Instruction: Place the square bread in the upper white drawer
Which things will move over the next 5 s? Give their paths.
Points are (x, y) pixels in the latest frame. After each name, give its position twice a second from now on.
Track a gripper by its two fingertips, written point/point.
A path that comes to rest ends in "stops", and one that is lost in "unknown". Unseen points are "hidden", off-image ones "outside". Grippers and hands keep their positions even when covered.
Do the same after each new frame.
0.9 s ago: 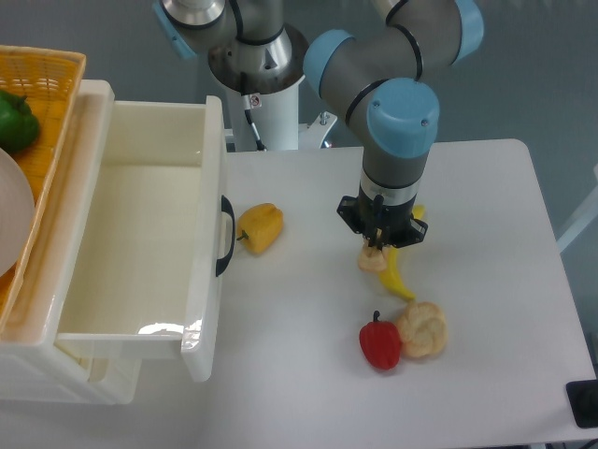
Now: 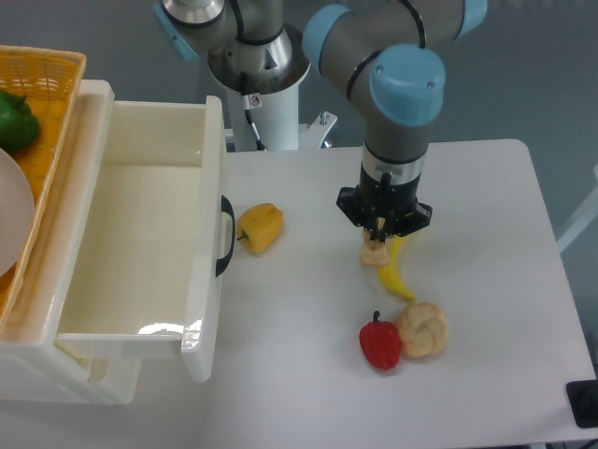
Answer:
square bread piece: (376, 248) (354, 230) (329, 212) (263, 195) (202, 190) (184, 189) (176, 189) (169, 190) (175, 190) (177, 194) (174, 201)
gripper: (385, 242)/(385, 242) (370, 230)/(370, 230) (337, 214)/(337, 214) (278, 192)/(278, 192) (201, 188)/(201, 188) (189, 193)/(169, 190) (192, 192)/(155, 186) (178, 194)/(141, 186) (184, 194)/(131, 182) (186, 196)/(122, 181) (185, 207)/(118, 190)

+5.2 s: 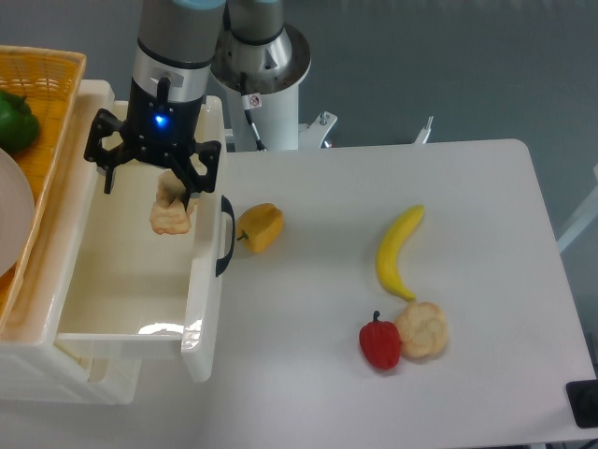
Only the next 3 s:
square bread piece: (172, 204) (170, 205) (165, 234) (162, 291) stops
gripper: (183, 208)/(115, 190) (184, 210)/(115, 192) (175, 209)/(106, 189) (176, 207)/(106, 189) (224, 205)/(154, 192) (309, 202)/(242, 194) (378, 206)/(315, 198)

